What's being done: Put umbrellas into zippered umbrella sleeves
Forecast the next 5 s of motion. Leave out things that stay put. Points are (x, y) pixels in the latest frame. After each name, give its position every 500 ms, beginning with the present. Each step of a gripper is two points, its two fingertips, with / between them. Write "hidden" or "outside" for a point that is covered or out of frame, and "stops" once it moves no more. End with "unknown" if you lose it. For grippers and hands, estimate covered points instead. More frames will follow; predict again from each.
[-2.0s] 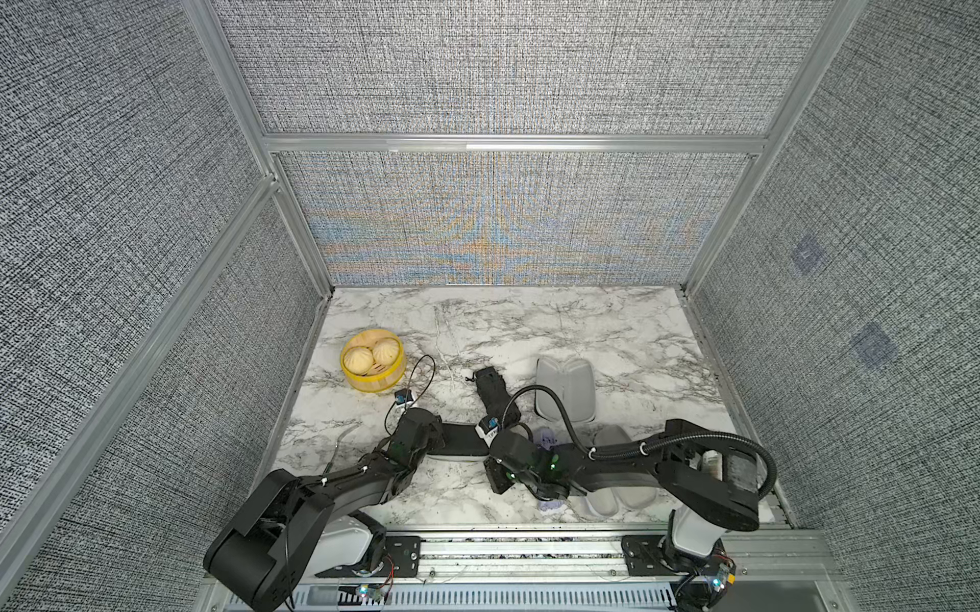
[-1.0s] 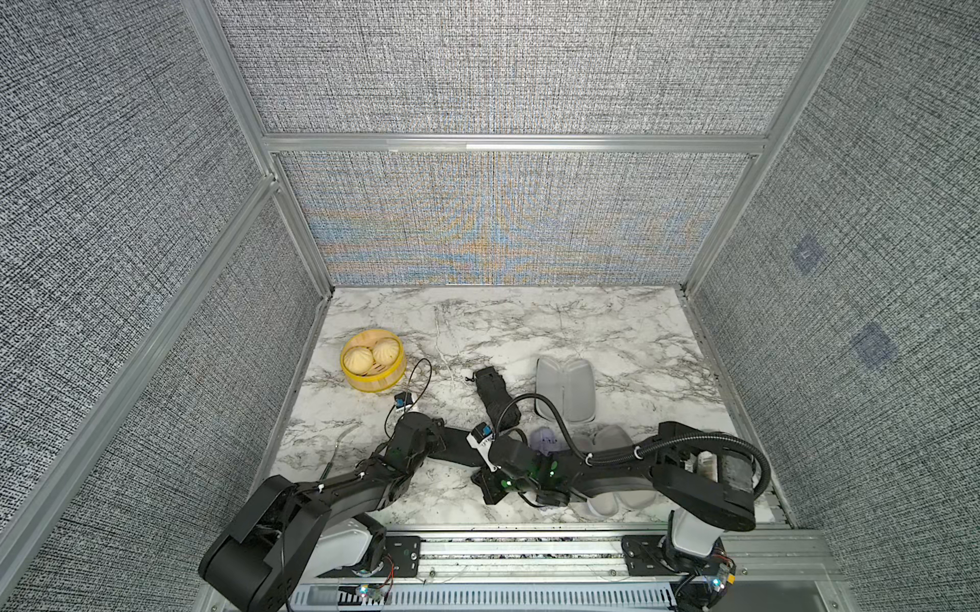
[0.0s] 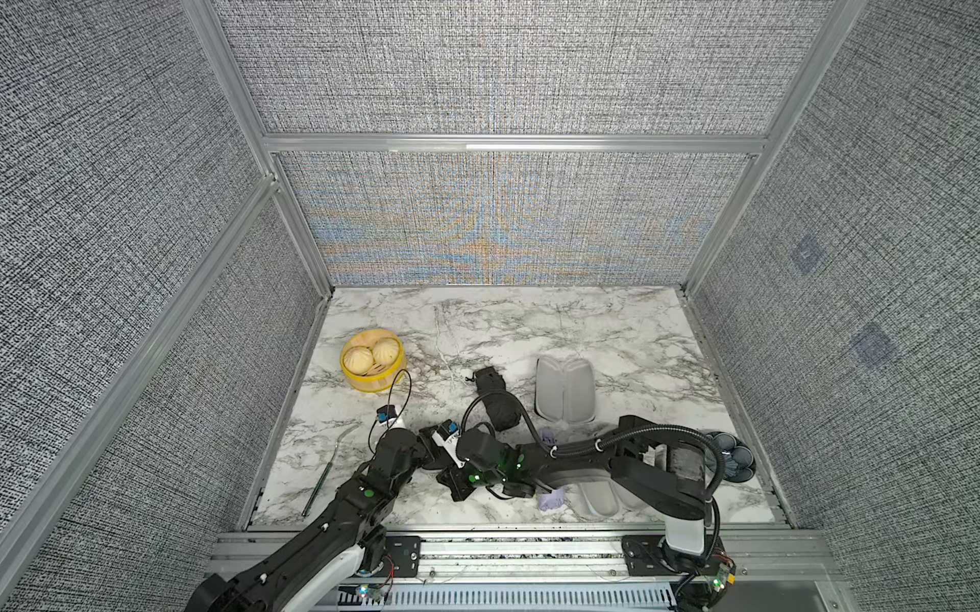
black zippered sleeve: (436, 451) (453, 454) (464, 456) (460, 455) (445, 444) (445, 443) (448, 438) stops
robot's left gripper: (416, 437)/(438, 427) (426, 428)/(452, 423) (457, 426)/(480, 426) (460, 432)/(475, 433) (427, 444)/(446, 440) (427, 438)/(453, 432) (434, 434)/(452, 429) (439, 430)/(455, 425) (434, 430)/(447, 424) (406, 425)/(437, 413) (401, 418)/(434, 409)
robot's right gripper: (438, 478)/(438, 478) (465, 487)/(465, 487) (477, 481)/(477, 480) (470, 478)/(470, 477) (462, 463)/(463, 463) (465, 458)/(466, 458) (467, 473)/(468, 473) (459, 482)/(459, 481) (448, 478)/(449, 477) (475, 462)/(475, 461) (477, 460)/(478, 460)

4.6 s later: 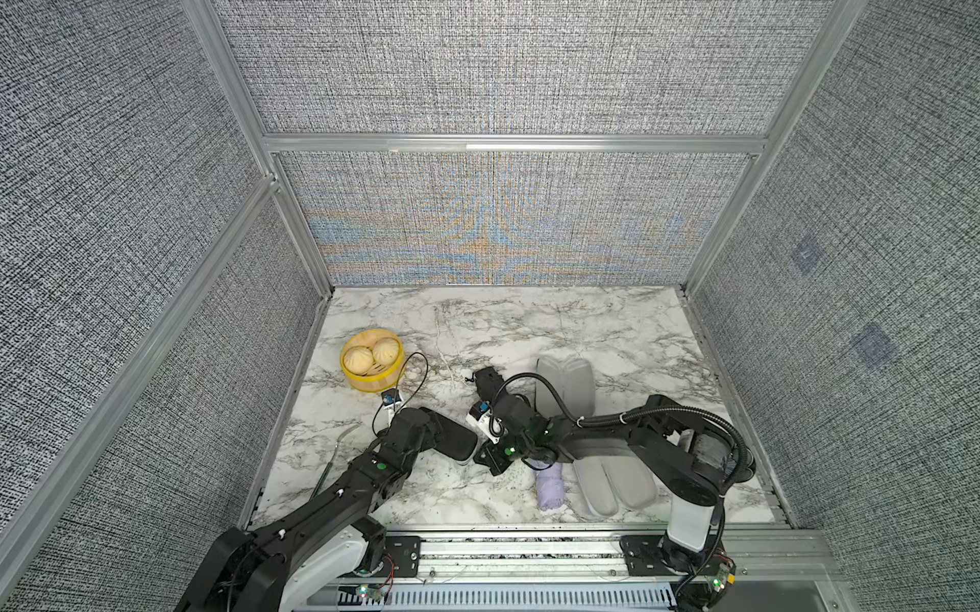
robot's left gripper: (401, 426)/(434, 414) (409, 417)/(440, 409) (415, 416)/(432, 410) (421, 413)/(435, 408) (416, 420)/(428, 416) (414, 433)/(426, 429) (407, 443)/(428, 436) (406, 434)/(436, 426) (440, 432)/(475, 431) (505, 439)/(544, 449) (535, 452)/(567, 464)
robot's right gripper: (476, 460)/(477, 459) (478, 461)/(479, 460) (479, 464)/(479, 463) (464, 473)/(464, 472) (455, 476)/(455, 476) (474, 469)/(475, 469) (474, 467)/(474, 467) (480, 465)/(491, 454) (501, 437)/(531, 417) (566, 406)/(603, 402) (586, 417)/(622, 416)

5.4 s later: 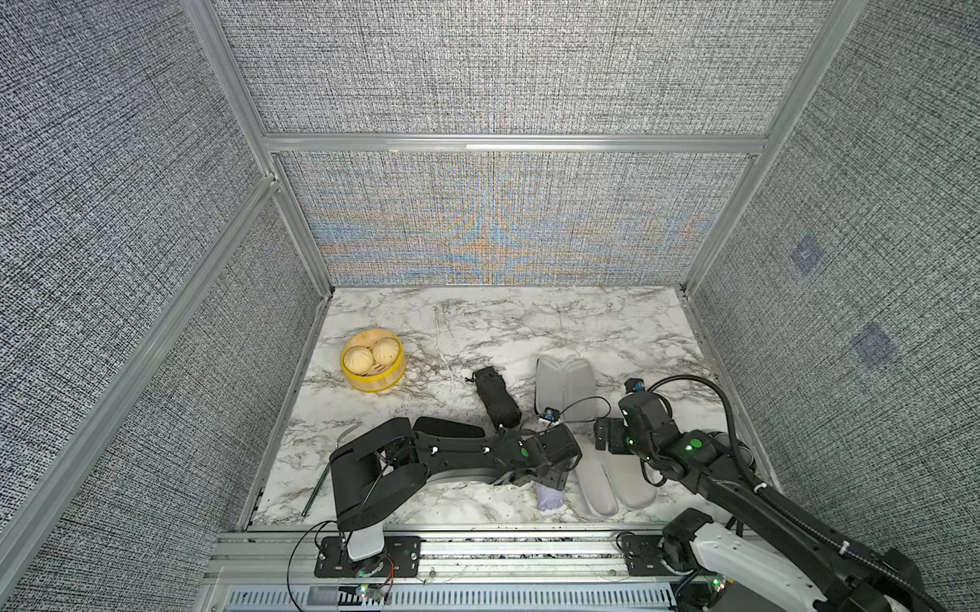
purple folded umbrella: (550, 470) (551, 468) (554, 465) (563, 462) (563, 459) (559, 453) (560, 447) (560, 450) (558, 456) stops
purple sleeve with grey lining: (609, 471) (608, 471) (605, 473) (603, 474) (598, 469) (588, 462) (579, 458) (576, 456) stops
robot's left gripper: (531, 456)/(563, 469) (530, 463)/(560, 475) (527, 455)/(550, 465) (551, 456)/(571, 465) (558, 462)/(578, 471) (542, 447)/(560, 452) (534, 431)/(553, 437) (542, 443)/(560, 449) (537, 447)/(557, 452) (539, 444)/(569, 452) (539, 446)/(561, 452)
robot's right gripper: (596, 427)/(636, 428) (598, 439)/(637, 440) (595, 444)/(630, 445) (592, 440)/(625, 443) (589, 445)/(621, 448) (579, 455)/(602, 456) (563, 453)/(591, 453) (570, 450)/(600, 450) (573, 446)/(603, 446) (578, 443)/(608, 443) (586, 439)/(609, 440)

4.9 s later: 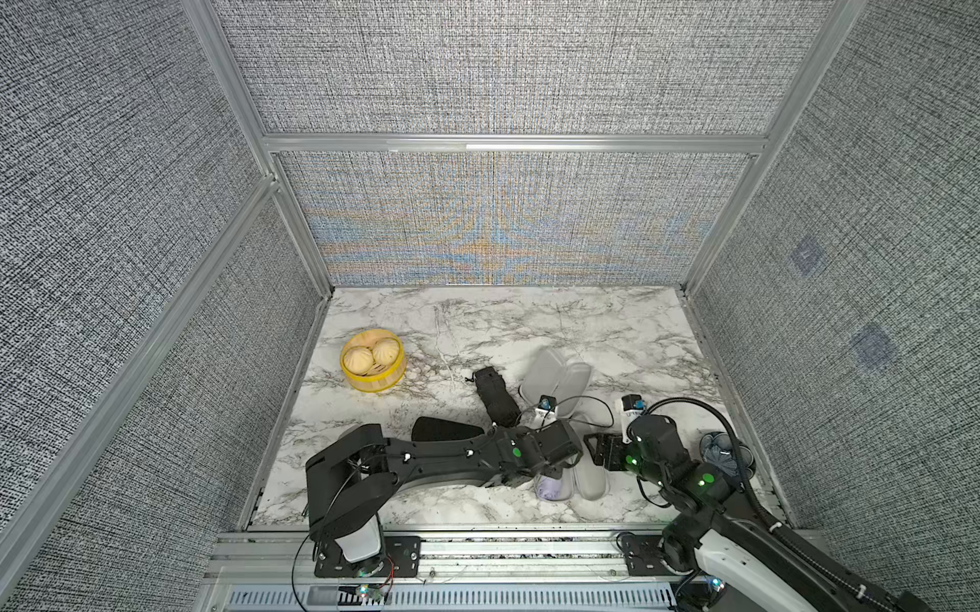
robot's left gripper: (539, 444)/(561, 451) (540, 456)/(561, 463) (548, 461)/(563, 466) (547, 464)/(564, 468) (554, 461)/(582, 465) (544, 449)/(569, 454) (531, 450)/(547, 454) (527, 446)/(537, 447) (538, 456)/(540, 457) (548, 461)/(550, 461) (537, 452)/(538, 452)
robot's right gripper: (585, 438)/(611, 439) (583, 447)/(601, 447) (584, 453)/(598, 453) (582, 457)/(595, 457) (582, 452)/(599, 452) (580, 442)/(596, 443) (562, 448)/(578, 447) (545, 450)/(559, 447) (577, 438)/(589, 438) (572, 449)/(581, 448) (565, 454)/(575, 453)

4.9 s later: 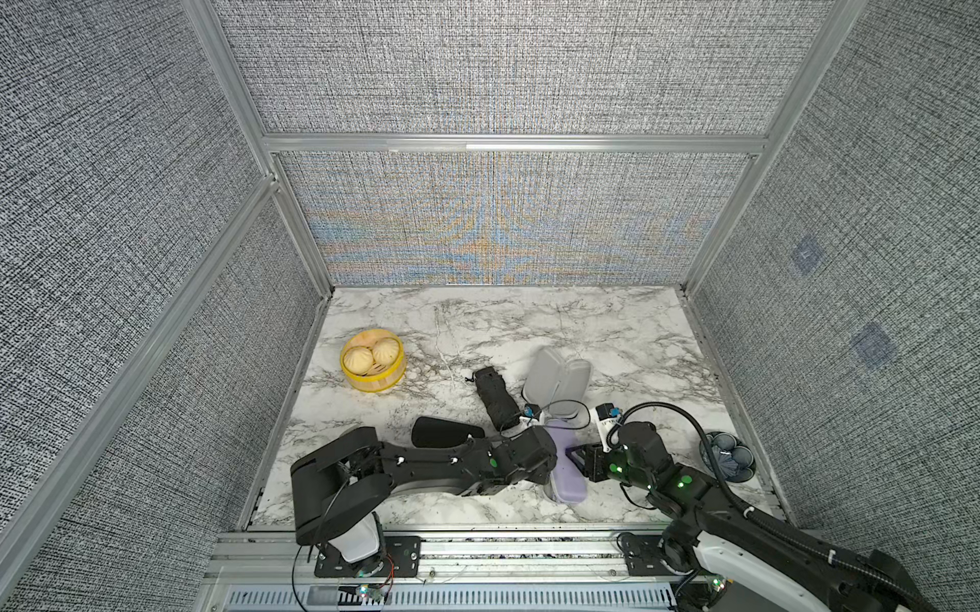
robot's left gripper: (543, 455)/(544, 455) (531, 450)/(535, 451) (537, 451)/(539, 451) (537, 453)/(539, 454) (525, 446)/(530, 447) (522, 446)/(545, 450) (528, 446)/(543, 448) (533, 447)/(542, 448) (537, 445)/(542, 445) (533, 446)/(535, 446) (529, 443)/(531, 443)
robot's right gripper: (566, 452)/(576, 450) (554, 456)/(569, 453) (571, 449)/(592, 447) (545, 462)/(566, 459) (542, 462)/(563, 458) (541, 466)/(564, 461) (546, 467)/(568, 462) (542, 469)/(563, 466) (541, 467)/(559, 466) (544, 468)/(560, 468) (543, 463)/(550, 463)

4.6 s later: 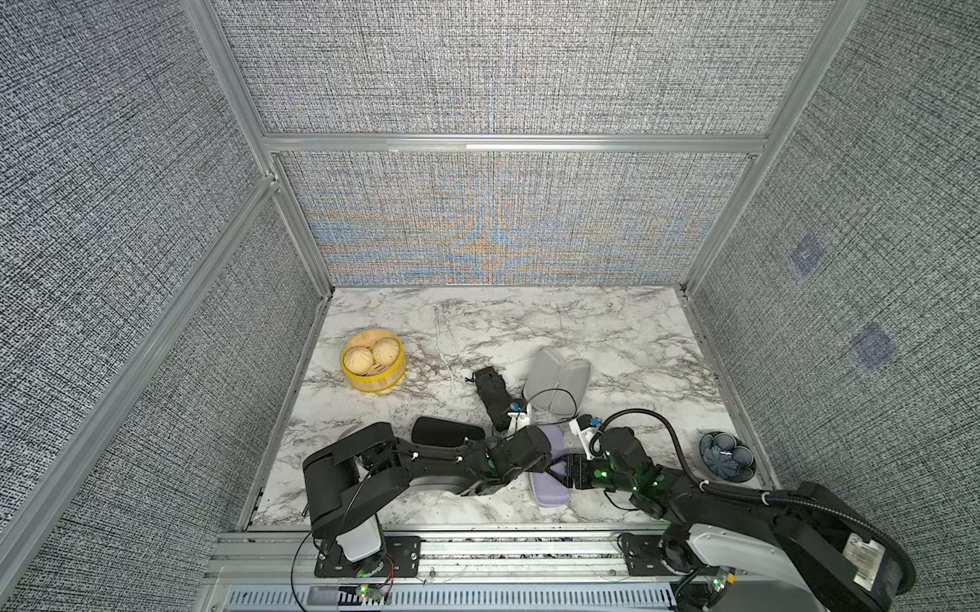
purple sleeve with grey lining: (550, 464) (551, 461) (552, 459) (553, 458) (553, 462) (553, 465) (551, 463) (537, 449) (527, 441) stops
robot's left gripper: (533, 446)/(535, 446) (527, 442)/(530, 443) (502, 452)/(529, 456) (531, 449)/(556, 454) (545, 448)/(561, 452) (546, 446)/(556, 449) (545, 443)/(554, 447) (537, 419)/(546, 424) (524, 415)/(533, 420) stops
robot's right gripper: (545, 468)/(558, 468) (542, 463)/(549, 463) (547, 461)/(554, 460) (553, 463)/(558, 462) (551, 468)/(556, 466) (547, 469)/(558, 466) (559, 450)/(579, 442) (568, 449)/(582, 436) (555, 460)/(564, 441) (541, 452)/(546, 439) (539, 446)/(544, 435)

